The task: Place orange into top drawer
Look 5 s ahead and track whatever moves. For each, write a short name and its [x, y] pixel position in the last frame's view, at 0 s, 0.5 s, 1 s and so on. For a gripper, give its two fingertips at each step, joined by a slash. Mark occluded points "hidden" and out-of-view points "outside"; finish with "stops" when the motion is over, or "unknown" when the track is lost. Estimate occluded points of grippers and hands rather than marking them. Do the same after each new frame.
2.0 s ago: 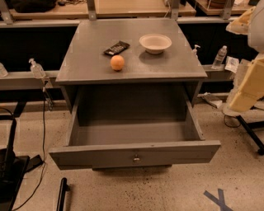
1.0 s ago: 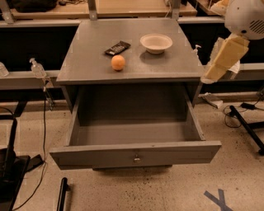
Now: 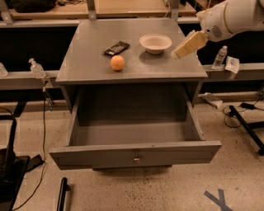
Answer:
orange: [118, 63] [118, 63] [118, 63] [118, 63] [118, 63] [118, 63] [118, 63] [117, 62] [117, 61] [130, 61] [146, 69]
robot gripper with yellow fingers: [174, 55]/[197, 15] [164, 57]/[185, 18] [154, 59]/[173, 21] [145, 61]/[162, 25] [135, 66]/[150, 32] [126, 70]/[139, 39] [119, 74]/[130, 47] [114, 70]/[120, 53] [113, 65]/[115, 55] [126, 66]/[128, 54] [143, 75]/[145, 61]

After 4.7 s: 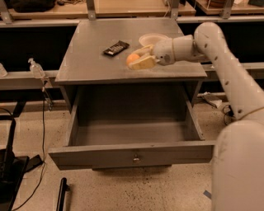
orange: [134, 61] [152, 73] [159, 77] [161, 87] [164, 97] [166, 106] [164, 113] [160, 117] [158, 119] [158, 122] [158, 124]
robot gripper with yellow fingers: [131, 66]/[133, 53] [150, 79]/[151, 64] [156, 84]/[157, 68] [159, 94]/[159, 79] [161, 104]/[161, 89] [165, 114]/[163, 98] [163, 120]/[161, 104] [158, 124]/[158, 109] [156, 126]/[156, 111] [155, 129]/[155, 114] [156, 131]/[156, 116]

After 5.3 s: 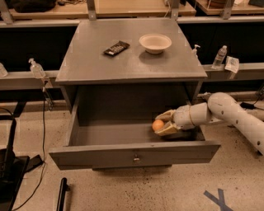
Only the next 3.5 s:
orange: [158, 126] [157, 124] [162, 126] hidden [186, 140] [185, 138] [185, 138] [187, 140]
robot gripper with yellow fingers: [156, 133]/[156, 118] [155, 131]/[156, 116] [159, 143]/[160, 105] [160, 142]/[161, 104] [162, 142]/[163, 101] [167, 137]/[171, 96] [172, 130]/[178, 89] [173, 124]/[183, 86]

